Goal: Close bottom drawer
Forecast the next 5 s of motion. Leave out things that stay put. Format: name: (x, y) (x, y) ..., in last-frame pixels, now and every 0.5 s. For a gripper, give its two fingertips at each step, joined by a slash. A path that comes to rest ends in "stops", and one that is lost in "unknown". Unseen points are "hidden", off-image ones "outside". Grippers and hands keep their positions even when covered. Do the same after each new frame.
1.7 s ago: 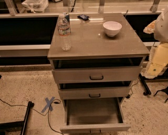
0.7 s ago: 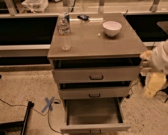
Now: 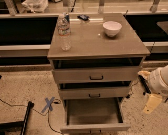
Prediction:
robot gripper with yellow fingers: (138, 73)/(146, 112) (134, 81)/(143, 119) (130, 97)/(137, 131) (128, 98)/(136, 132) (125, 101)/(132, 133) (121, 105)/(126, 134) (116, 109)/(121, 134) (111, 110)/(115, 134) (109, 113)/(112, 134) (107, 116)/(109, 134) (106, 116)/(107, 133)

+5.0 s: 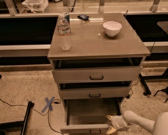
grey drawer with black handle: (94, 116) (94, 116) (94, 114) (94, 112) stops
robot gripper with yellow fingers: (106, 116)/(107, 133) (105, 116)/(105, 130) (105, 115)/(105, 127) (106, 112)/(105, 123) (107, 108)/(106, 125) (108, 106)/(106, 127) (107, 109)/(106, 127) (107, 119)/(107, 125) (107, 124)/(107, 125) (107, 125)/(107, 126) (106, 123)/(106, 124)

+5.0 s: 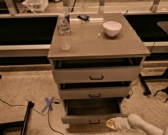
grey drawer with black handle: (94, 111) (94, 110) (93, 109) (93, 109) (93, 108) (93, 107) stops
robot gripper with yellow fingers: (106, 123)/(106, 124) (105, 121)/(105, 122) (103, 118)/(103, 119) (102, 117)/(102, 118) (100, 115)/(100, 117) (99, 114)/(99, 115) (98, 112)/(98, 113) (98, 112)/(98, 113) (98, 112)/(98, 113) (98, 111)/(98, 113) (98, 111)/(97, 114)

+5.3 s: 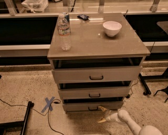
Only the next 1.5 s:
robot gripper with yellow fingers: (98, 107)/(98, 122) (100, 106)/(99, 123) (99, 107)/(98, 119) (98, 113)/(98, 120)

